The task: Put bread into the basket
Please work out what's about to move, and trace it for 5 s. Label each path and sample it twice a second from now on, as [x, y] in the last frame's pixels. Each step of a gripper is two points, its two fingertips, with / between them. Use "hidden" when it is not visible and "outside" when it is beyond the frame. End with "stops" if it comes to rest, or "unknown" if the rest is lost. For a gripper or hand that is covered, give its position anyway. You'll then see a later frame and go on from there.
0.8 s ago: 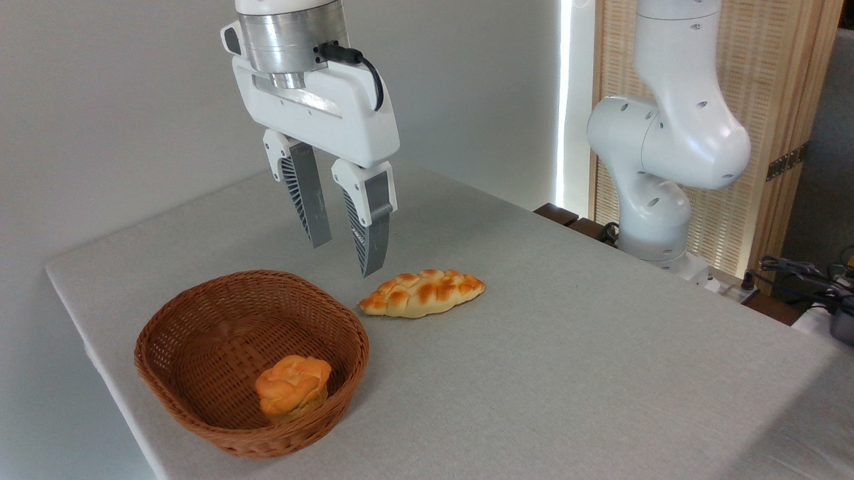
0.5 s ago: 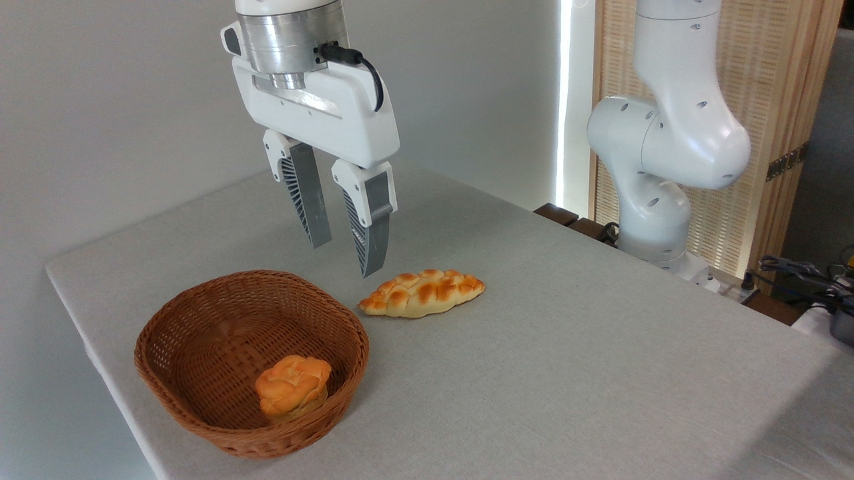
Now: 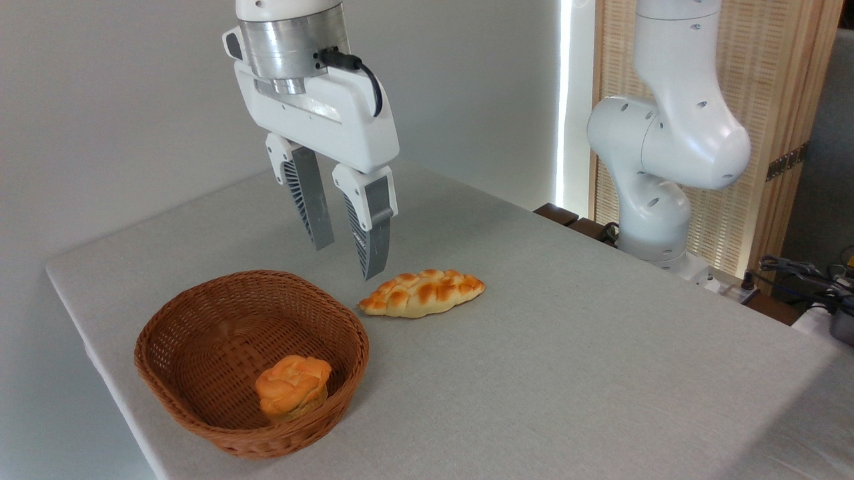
long braided bread loaf: [422, 293] [422, 293] [422, 293] [422, 293] [422, 293] [422, 293] [419, 285] [384, 258] [294, 255] [211, 297] [229, 336]
robot gripper: [324, 245]/[375, 275] [379, 224]/[398, 257] [404, 251]/[420, 283] [415, 269]/[430, 303] [419, 277]/[431, 304] [422, 281]/[432, 304] [418, 270]/[427, 293] [386, 245]/[396, 265] [304, 241]/[315, 260] [218, 280]/[236, 301] [221, 287]/[243, 314]

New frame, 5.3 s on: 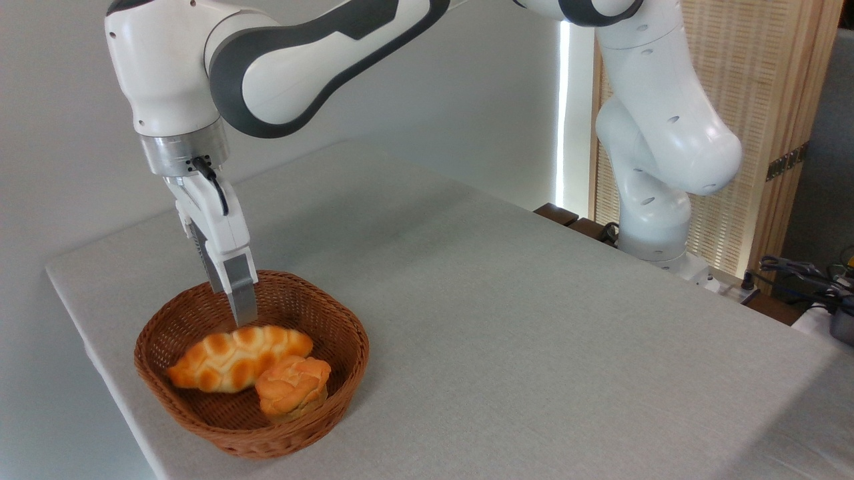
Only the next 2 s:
robot gripper: [223, 291]/[247, 321] [209, 268]/[239, 303] [284, 229]/[330, 265] [318, 227]/[366, 261] [323, 230]/[371, 263]

